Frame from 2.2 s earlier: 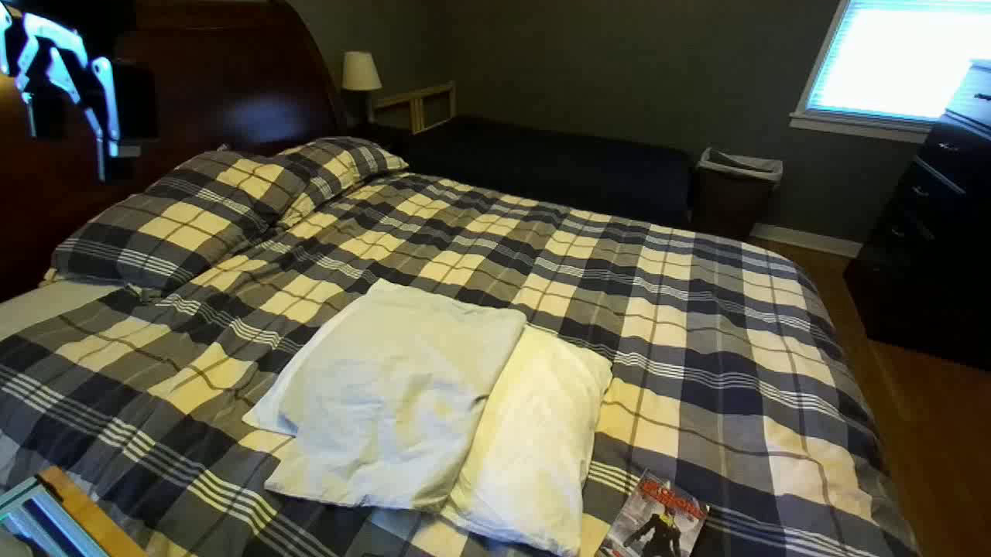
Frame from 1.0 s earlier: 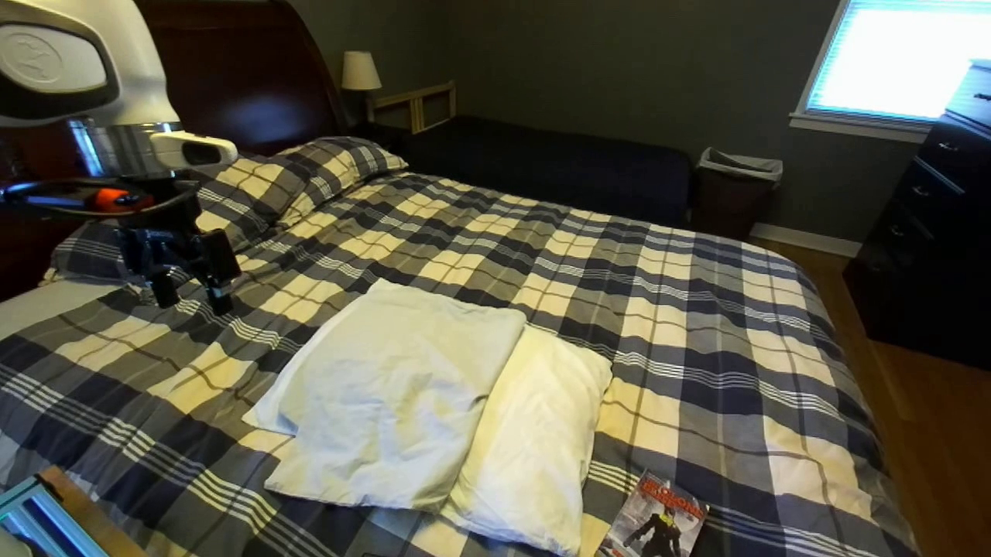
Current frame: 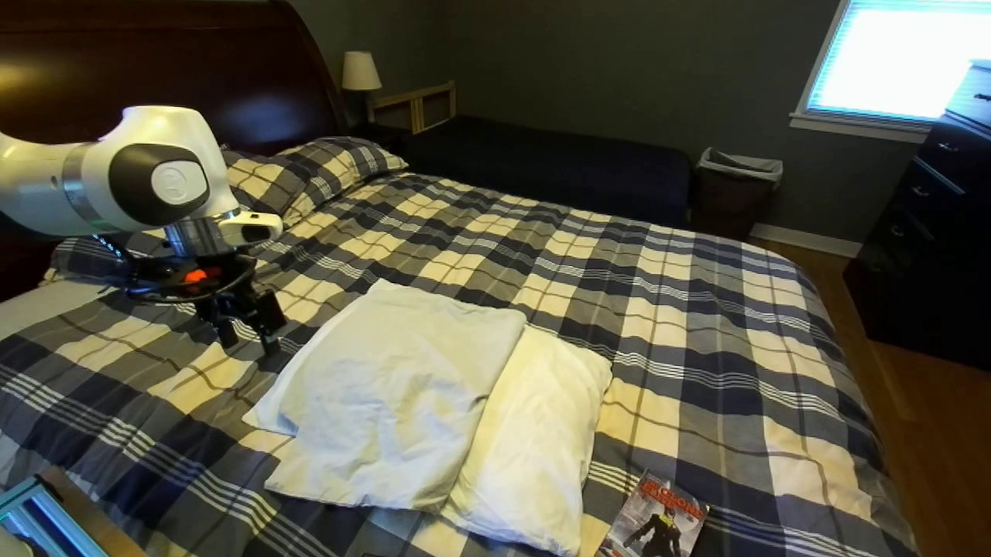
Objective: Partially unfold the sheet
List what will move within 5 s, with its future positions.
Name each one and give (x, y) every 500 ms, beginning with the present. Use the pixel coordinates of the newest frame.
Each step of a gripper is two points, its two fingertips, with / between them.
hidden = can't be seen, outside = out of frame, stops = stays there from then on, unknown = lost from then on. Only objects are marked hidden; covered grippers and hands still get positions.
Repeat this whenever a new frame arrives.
gripper: (275, 352)/(235, 345) (281, 371)/(237, 371) (294, 389)/(252, 392) (297, 409)/(261, 406) (308, 423)/(274, 420) (307, 439)/(274, 440) (312, 440)/(281, 442) (318, 447)/(292, 448) (320, 450)/(312, 450) (323, 447)/(322, 447) (329, 448)/(328, 448)

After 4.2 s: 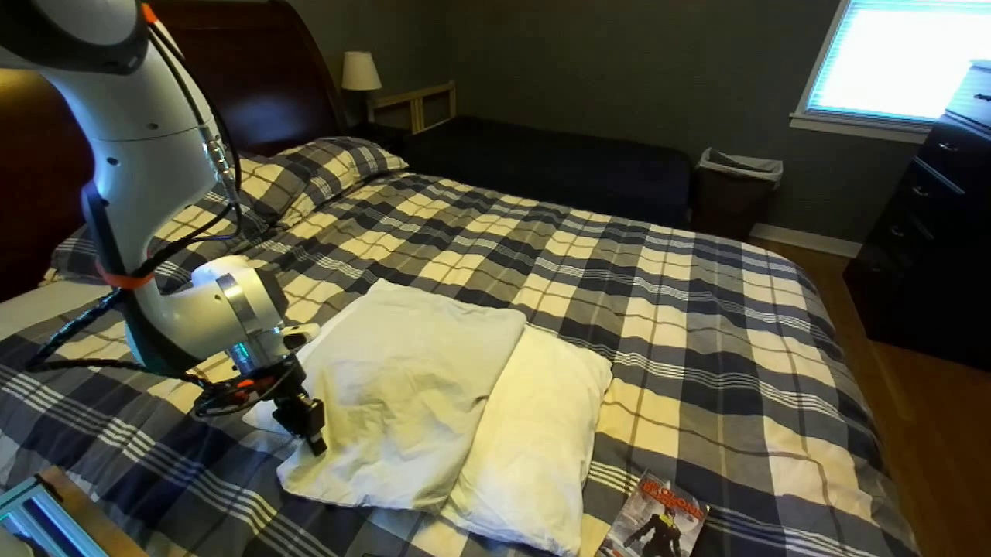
pale grey sheet: (392, 396) (393, 395) (395, 394) (397, 392) (398, 390) (399, 388) (400, 389) (409, 395) (421, 402) (431, 407) (440, 411)
gripper: (322, 448)/(321, 448) (322, 447)/(321, 447) (344, 452)/(343, 452) (378, 441)/(377, 441) (414, 443)/(414, 442) (432, 450)/(432, 449) (461, 448)/(461, 447) (509, 465)/(509, 464) (548, 479)/(549, 478) (592, 499)/(592, 498) (618, 513)/(618, 511)

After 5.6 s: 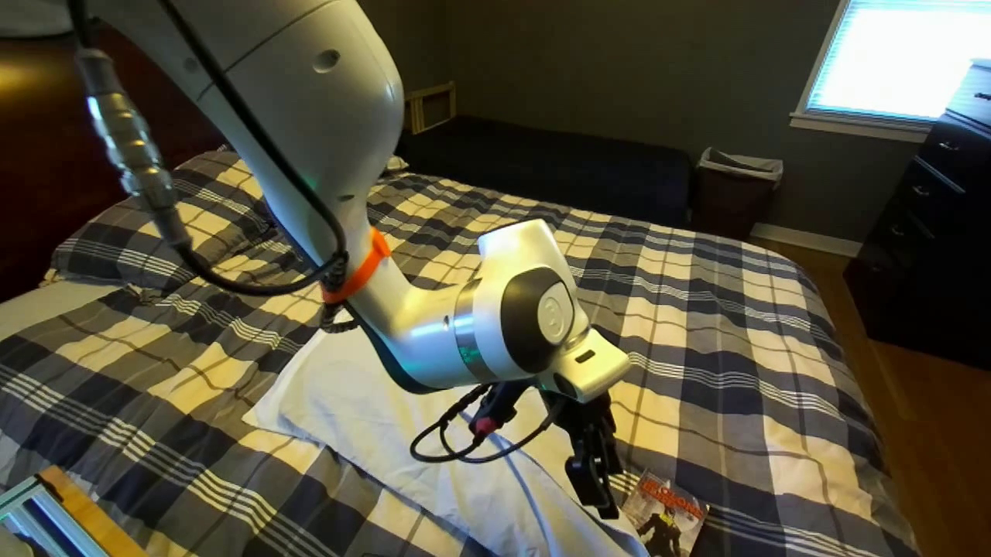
gripper: (612, 515)/(616, 475) (580, 473)/(572, 421) (557, 441)/(534, 401) (523, 404)/(491, 381) (505, 400)/(472, 385) (499, 401)/(467, 389) (496, 401)/(464, 390) (496, 405)/(466, 395) (491, 406)/(478, 402) (487, 404)/(487, 404) (519, 407)/(519, 407)

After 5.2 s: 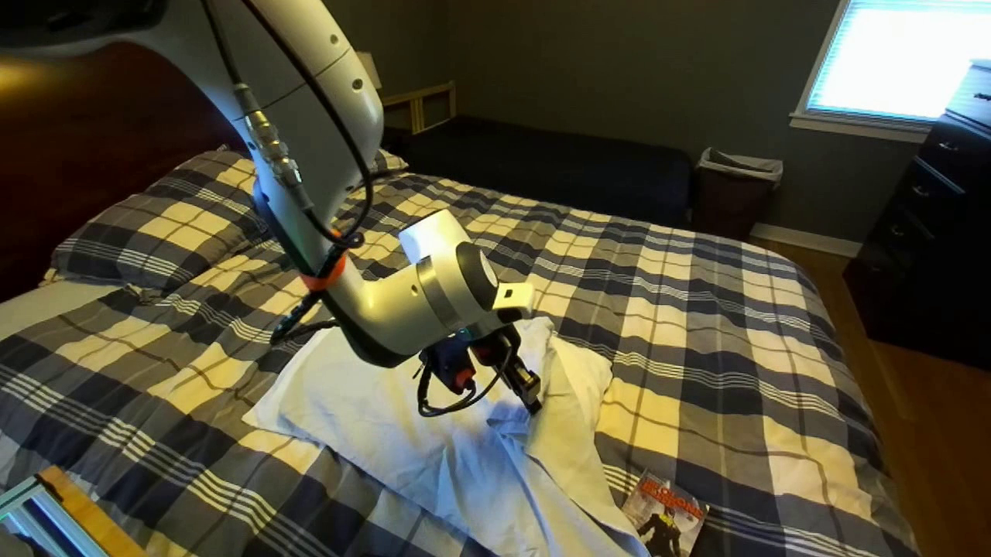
pale grey sheet: (449, 418) (449, 418) (454, 416) (464, 416) (474, 418) (481, 419) (487, 421) stops
gripper: (536, 408)/(535, 408) (542, 405)/(541, 405) (588, 394)/(588, 393) (630, 386)/(630, 386) (654, 378)/(654, 377) (664, 373)/(663, 372) (675, 356)/(675, 355) (674, 348)/(674, 348) (685, 352)/(685, 351) (696, 355)/(689, 343) (718, 364)/(702, 334)

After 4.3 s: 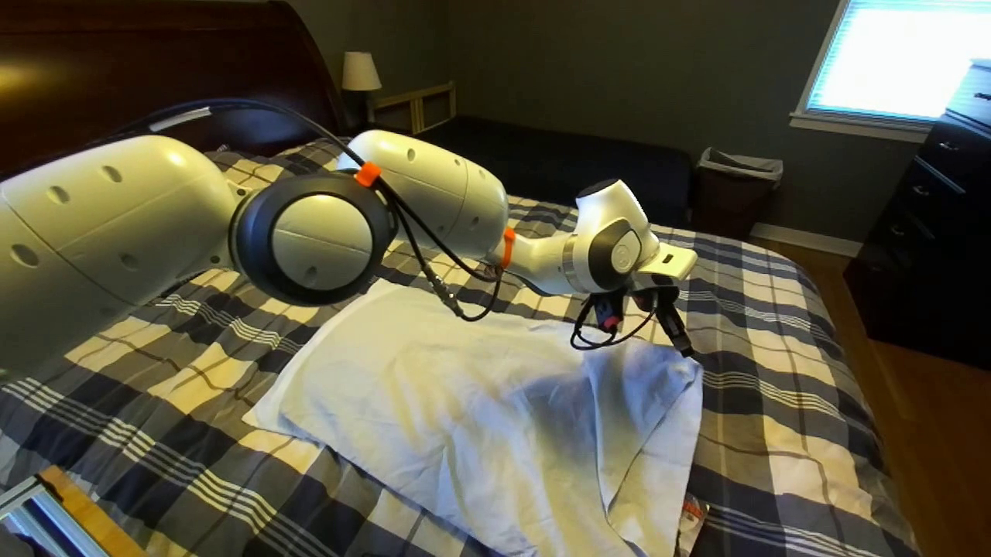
gripper: (690, 355)/(687, 348) (711, 358)/(699, 335) (725, 373)/(702, 342) (711, 388)/(679, 358) (683, 415)/(650, 382) (674, 431)/(641, 396) (674, 436)/(640, 402) (670, 444)/(638, 409) (660, 441)/(639, 416) (649, 432)/(646, 427) (658, 424)/(657, 424)

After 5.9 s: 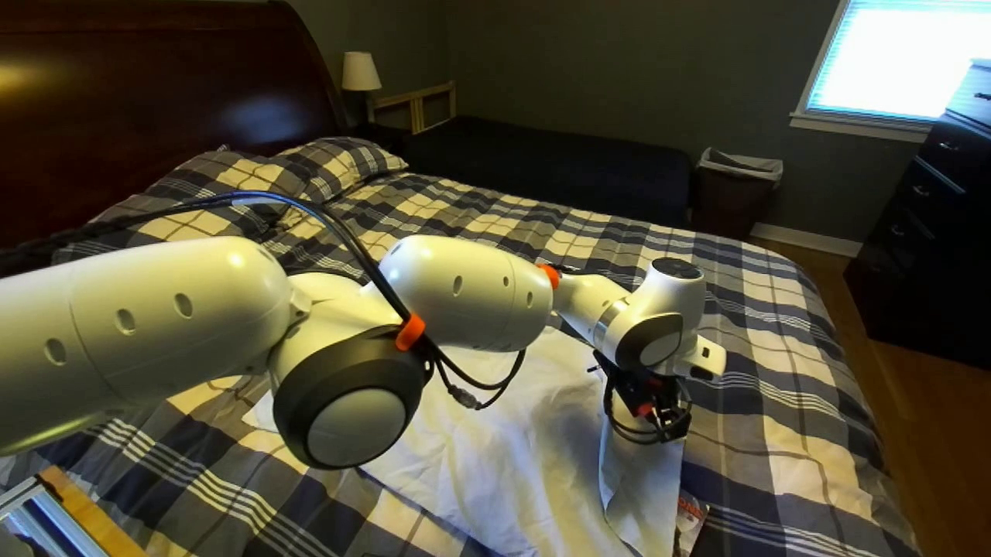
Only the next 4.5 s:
gripper: (667, 442)/(646, 413) (659, 435)/(651, 424) (658, 427)/(658, 426) (675, 414)/(674, 413) (687, 408)/(686, 407) (694, 409)/(693, 407) (704, 410)/(694, 385) (724, 404)/(703, 363) (723, 397)/(691, 358) (704, 390)/(665, 354)

